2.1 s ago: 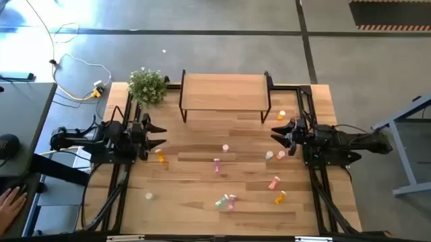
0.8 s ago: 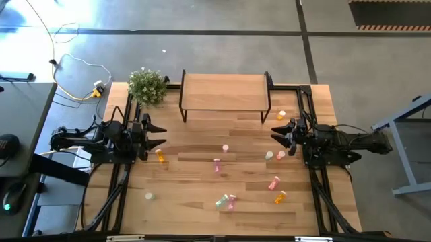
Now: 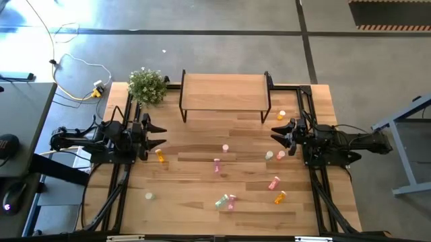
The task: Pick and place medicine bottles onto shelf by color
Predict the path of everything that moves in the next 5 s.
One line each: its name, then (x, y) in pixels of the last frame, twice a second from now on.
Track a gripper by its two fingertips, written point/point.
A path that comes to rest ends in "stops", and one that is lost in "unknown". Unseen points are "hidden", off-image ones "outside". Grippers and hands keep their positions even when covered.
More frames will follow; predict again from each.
robot's left gripper: (167, 132)/(167, 141) (167, 132)/(167, 140) (167, 131)/(167, 139) (166, 126)/(166, 132) stops
robot's right gripper: (270, 135)/(271, 129) (270, 135)/(271, 129) (270, 135)/(271, 129) (278, 127)/(278, 122) (285, 126)/(287, 122) (278, 141)/(283, 137) (274, 148)/(278, 143) (269, 152)/(274, 147) (268, 157)/(273, 151) stops

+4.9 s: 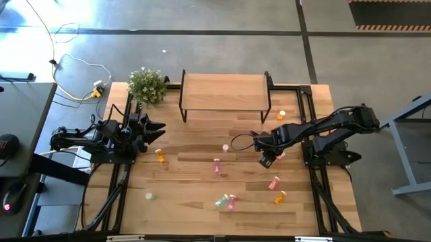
robot's right gripper: (268, 156)/(271, 153) (261, 155)/(263, 152) (246, 124)/(249, 121) (264, 72)/(267, 69) (265, 71)/(268, 68) (254, 81)/(256, 78) (254, 82)/(256, 79) stops

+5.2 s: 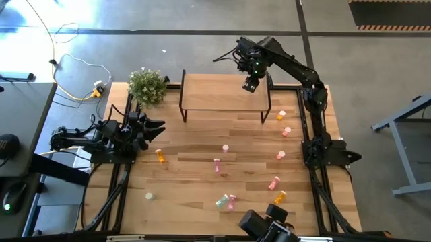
robot's left gripper: (166, 123)/(166, 129) (166, 123)/(166, 128) (167, 129)/(166, 133) (165, 137)/(164, 142) (166, 147)/(166, 153) (170, 151)/(170, 157) (171, 146)/(172, 151) stops
robot's right gripper: (252, 86)/(255, 79) (249, 78)/(254, 71) (247, 81)/(252, 74) (247, 88)/(253, 81) (242, 100)/(249, 92) (250, 116)/(256, 108) (248, 138)/(252, 130) (236, 154)/(238, 145) (230, 150)/(232, 142) (224, 152)/(226, 143) (222, 150)/(225, 144)

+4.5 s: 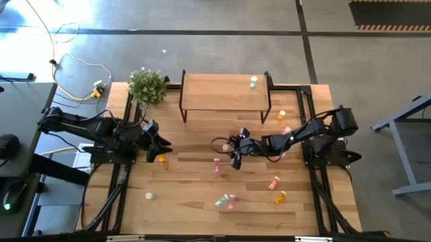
pink medicine bottle: (226, 149) (226, 148) (224, 142) (222, 126) (226, 109) (231, 91) (234, 81) stops
robot's left gripper: (171, 145)/(173, 150) (171, 145)/(173, 150) (171, 145)/(173, 150) (172, 142)/(173, 148) (172, 139)/(174, 145) stops
robot's right gripper: (223, 151)/(226, 143) (223, 150)/(225, 144) (223, 149)/(224, 145) (220, 125)/(222, 121) (228, 83)/(230, 79) (232, 80)/(234, 77) (231, 82)/(233, 79) (232, 83)/(234, 80) (232, 83)/(234, 80) (232, 84)/(236, 79) (234, 79)/(238, 74)

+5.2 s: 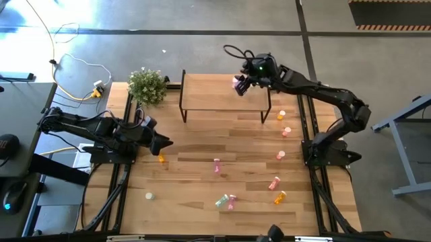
orange medicine bottle: (160, 156) (160, 156) (162, 157) (162, 157) (163, 157) hidden hidden hidden hidden (197, 142) (205, 133)
robot's left gripper: (169, 140)/(173, 144) (167, 152)/(172, 153) (163, 159)/(169, 158) (156, 157)/(161, 156) (156, 157)/(162, 155) (157, 160)/(164, 157) (157, 161)/(164, 158) (159, 160)/(163, 159) (177, 154)/(180, 154) (198, 146)/(200, 148) (207, 136)/(208, 139)
robot's right gripper: (235, 77)/(240, 72) (231, 89)/(236, 84) (236, 93)/(239, 87) (239, 91)/(243, 85) (240, 90)/(244, 84) (240, 90)/(244, 84) (240, 90)/(244, 84) (240, 91)/(244, 84) (233, 106)/(235, 100) (221, 119)/(222, 114) (213, 119)/(213, 111)

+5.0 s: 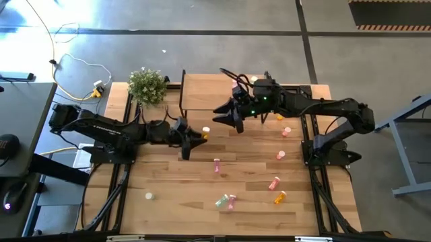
orange medicine bottle: (205, 133) (205, 118) (204, 102) (204, 102) (204, 102) (204, 102) (205, 99) (211, 87) (216, 83) (217, 83) (215, 87)
robot's left gripper: (207, 136)/(208, 139) (210, 121)/(210, 124) (206, 104)/(207, 108) (206, 104)/(207, 108) (206, 104)/(207, 107) (206, 104)/(207, 107) (205, 103)/(207, 109) (201, 94)/(204, 100) stops
robot's right gripper: (213, 119)/(213, 111) (213, 94)/(213, 86) (213, 88)/(215, 79) (205, 100)/(206, 91) (202, 104)/(202, 96) (202, 102)/(202, 98) (203, 100)/(204, 97) (211, 79)/(213, 75) (215, 79)/(217, 75) (214, 83)/(216, 79) (213, 86)/(215, 82)

